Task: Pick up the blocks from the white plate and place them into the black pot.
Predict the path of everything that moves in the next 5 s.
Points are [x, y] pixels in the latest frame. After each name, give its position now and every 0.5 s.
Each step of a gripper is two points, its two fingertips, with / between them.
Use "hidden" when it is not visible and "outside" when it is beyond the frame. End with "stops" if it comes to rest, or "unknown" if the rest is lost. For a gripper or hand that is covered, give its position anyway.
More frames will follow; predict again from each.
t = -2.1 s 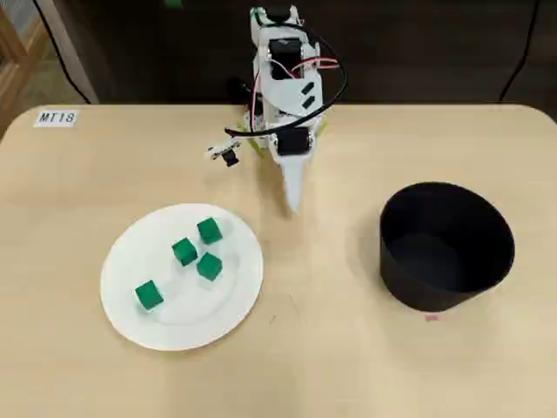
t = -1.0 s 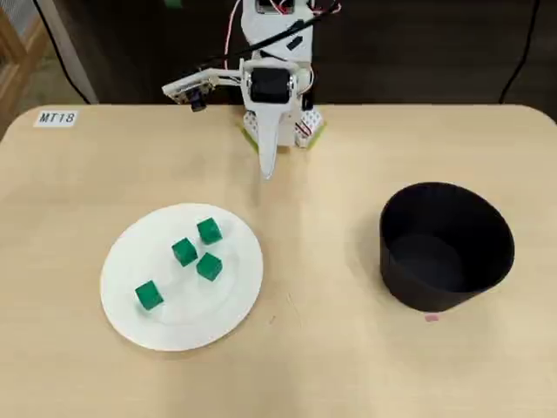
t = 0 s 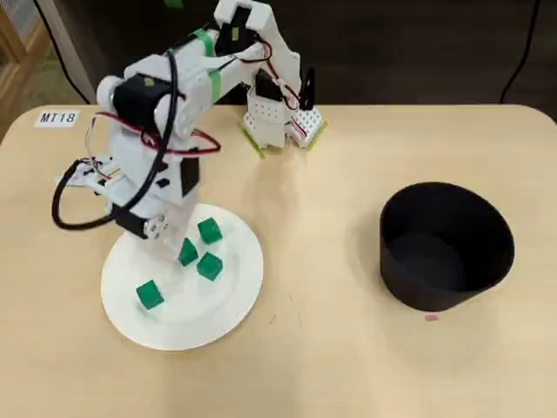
green block: [149, 295] [149, 295] [149, 295] [149, 296] [130, 297] [231, 266] [422, 213] [450, 217] [453, 266] stops
gripper: [168, 261]/[168, 261] [159, 260]/[153, 264] [167, 266]/[136, 288] [163, 291]/[146, 302] [150, 300]/[135, 308] [264, 266]/[263, 276] [427, 212]/[442, 216] [449, 215]/[465, 219] [437, 217]/[479, 230] [296, 243]/[296, 243] [221, 253]/[221, 253]

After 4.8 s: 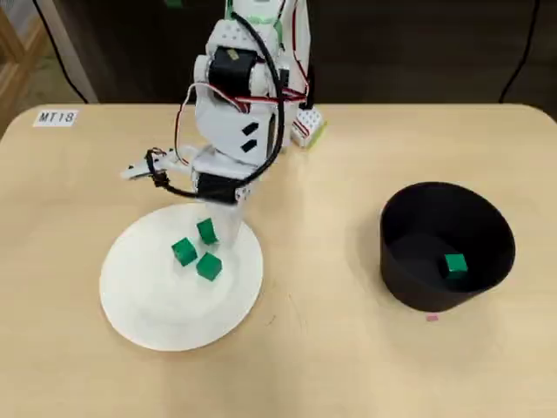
green block: [209, 266] [209, 266] [209, 266] [209, 266] [212, 262] [218, 259] [225, 256] [223, 262] stops
gripper: [230, 245]/[230, 245] [211, 263]/[201, 273] [213, 264]/[186, 290] [213, 258]/[206, 265] [221, 230]/[221, 230] [224, 223]/[200, 254] [220, 242]/[213, 251] [217, 249]/[217, 249] [214, 249]/[201, 262] [219, 251]/[193, 281] [217, 266]/[188, 303]

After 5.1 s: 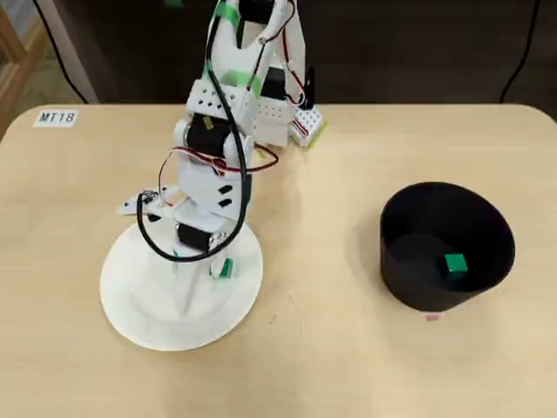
green block: [221, 266] [223, 264] [223, 264] [222, 264] [240, 261] [333, 245] [427, 230] [442, 262] [448, 272] stops
gripper: [216, 263]/[186, 302] [211, 234]/[183, 271] [233, 252]/[214, 293] [230, 254]/[209, 294] [225, 260]/[219, 271] [271, 285]/[269, 294] [436, 231]/[447, 238] [443, 246]/[460, 256] [384, 254]/[385, 255] [216, 232]/[216, 232] [187, 206]/[187, 206]

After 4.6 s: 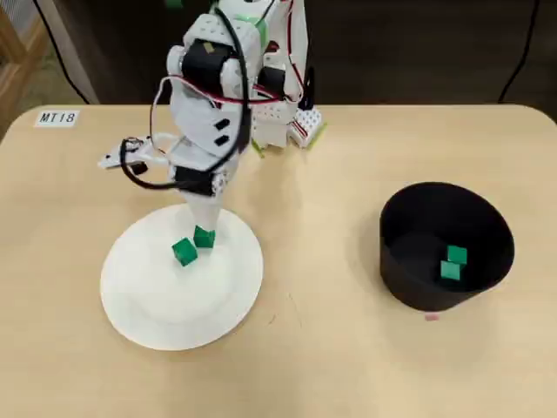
green block: [184, 252] [185, 253] [186, 254] [187, 255] [191, 265] hidden [188, 257] [187, 245] [366, 217] [448, 200] [428, 224]
gripper: [203, 226]/[203, 226] [188, 207]/[188, 207] [188, 225]/[188, 225] [186, 229]/[191, 256] [186, 227]/[194, 267] [200, 235]/[208, 270] [195, 249]/[196, 261] [175, 242]/[171, 253] [394, 218]/[406, 225] [453, 191]/[468, 197] [435, 219]/[483, 245]

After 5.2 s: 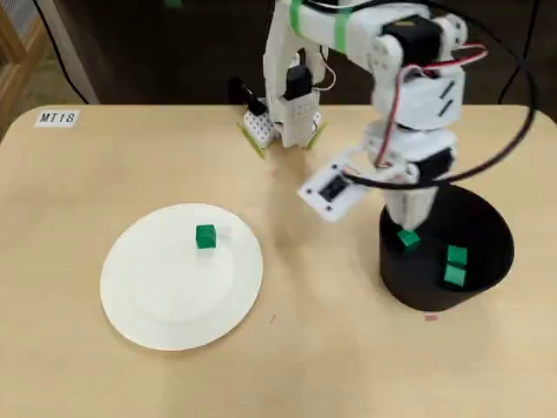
green block: [205, 236] [205, 236] [205, 236] [205, 236] [205, 236] [205, 236] [205, 233] [207, 235] [348, 213] [388, 223] [395, 242]
gripper: [392, 223]/[397, 227] [189, 190]/[189, 190] [218, 207]/[218, 207] [200, 214]/[200, 214] [205, 216]/[206, 235] [211, 213]/[213, 252] [211, 222]/[211, 234] [202, 234]/[200, 245] [367, 213]/[376, 220] [449, 217]/[462, 222] [455, 219]/[468, 224]

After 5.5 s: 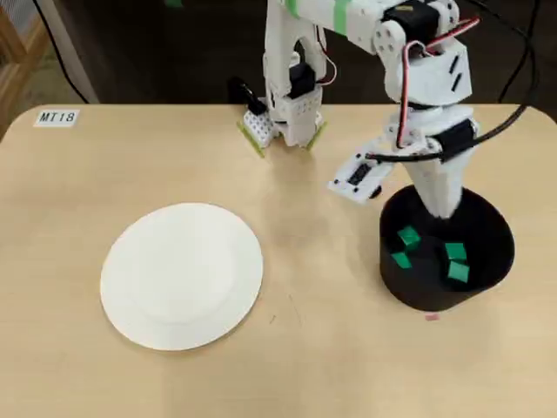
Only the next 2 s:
gripper: [433, 218]/[439, 220] [280, 199]/[280, 199] [288, 208]/[288, 208] [291, 214]/[291, 214] [287, 216]/[287, 216]

